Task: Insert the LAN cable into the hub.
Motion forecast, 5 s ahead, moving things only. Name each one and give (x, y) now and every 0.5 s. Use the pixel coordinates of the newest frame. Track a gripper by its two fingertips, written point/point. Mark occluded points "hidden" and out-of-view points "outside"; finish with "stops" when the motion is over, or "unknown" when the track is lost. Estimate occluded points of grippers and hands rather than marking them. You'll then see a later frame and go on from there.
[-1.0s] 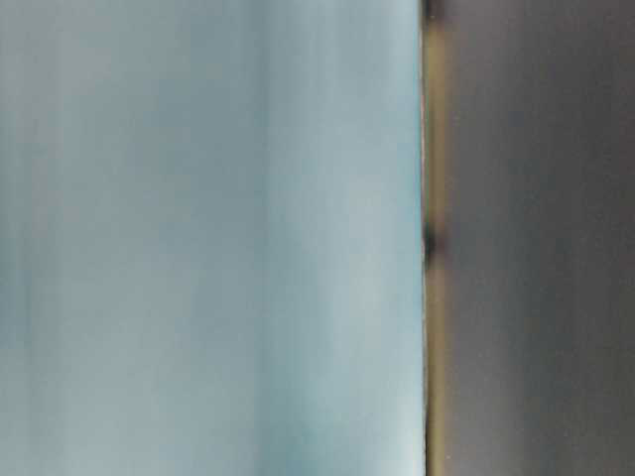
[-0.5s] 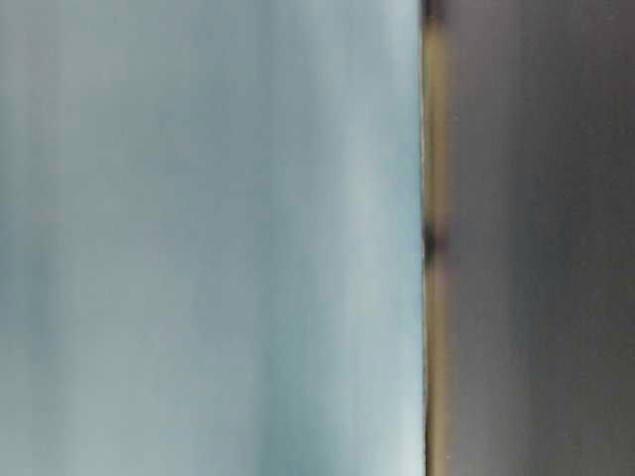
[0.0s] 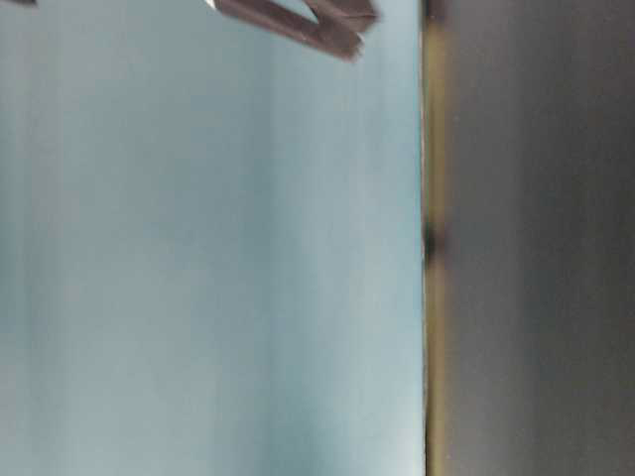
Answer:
grey USB hub: hidden hidden hidden hidden hidden (625, 405) (537, 416) (533, 419) (529, 419) (518, 413) (513, 407)
blue LAN cable: hidden hidden hidden hidden hidden hidden hidden hidden hidden (617, 181) (585, 169)
left gripper: outside (404, 457)/(437, 474) (553, 436)/(595, 465) (624, 424)/(633, 450) (633, 423)/(633, 441) (600, 436)/(633, 445) (504, 443)/(546, 453) (501, 446)/(542, 456) (498, 446)/(540, 455) (488, 440)/(529, 450) (483, 432)/(523, 442)
right gripper: (357, 54)/(374, 22) (425, 112)/(465, 81) (431, 115)/(468, 85) (431, 117)/(464, 91) (432, 117)/(464, 92) (472, 125)/(514, 99) (603, 139)/(633, 111) (633, 167)/(633, 146) (633, 173)/(633, 164) (616, 163)/(628, 158) (568, 208)/(585, 206)

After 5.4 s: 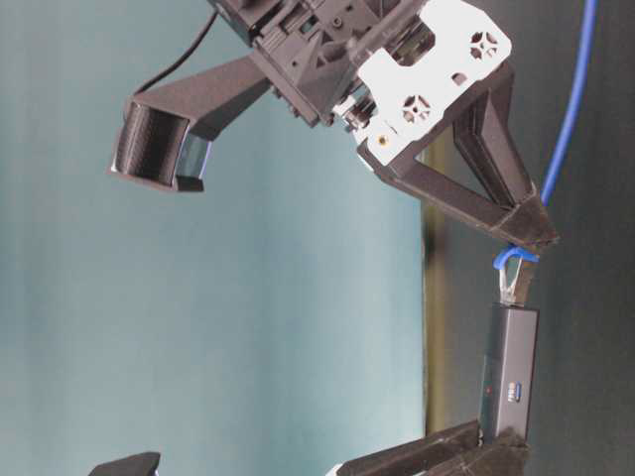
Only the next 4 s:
grey USB hub: (509, 402) (514, 394) (528, 382) (544, 373) (555, 367) (556, 369) (570, 393) hidden hidden
blue LAN cable: (558, 159) (568, 157) (591, 165) (607, 181) (611, 193) (609, 197) (610, 241) hidden hidden
left gripper: (478, 425)/(519, 435) (485, 415)/(525, 426) (494, 401)/(537, 412) (507, 388)/(552, 400) (519, 380)/(564, 393) (521, 384)/(566, 396) (524, 407)/(568, 423) (458, 407)/(495, 434) (393, 406)/(423, 445)
right gripper: (528, 245)/(551, 245) (539, 246)/(562, 244) (563, 245)/(587, 242) (584, 244)/(608, 240) (596, 242)/(618, 238) (593, 227)/(619, 220) (580, 171)/(619, 152) (496, 133)/(532, 107) (413, 94)/(445, 63)

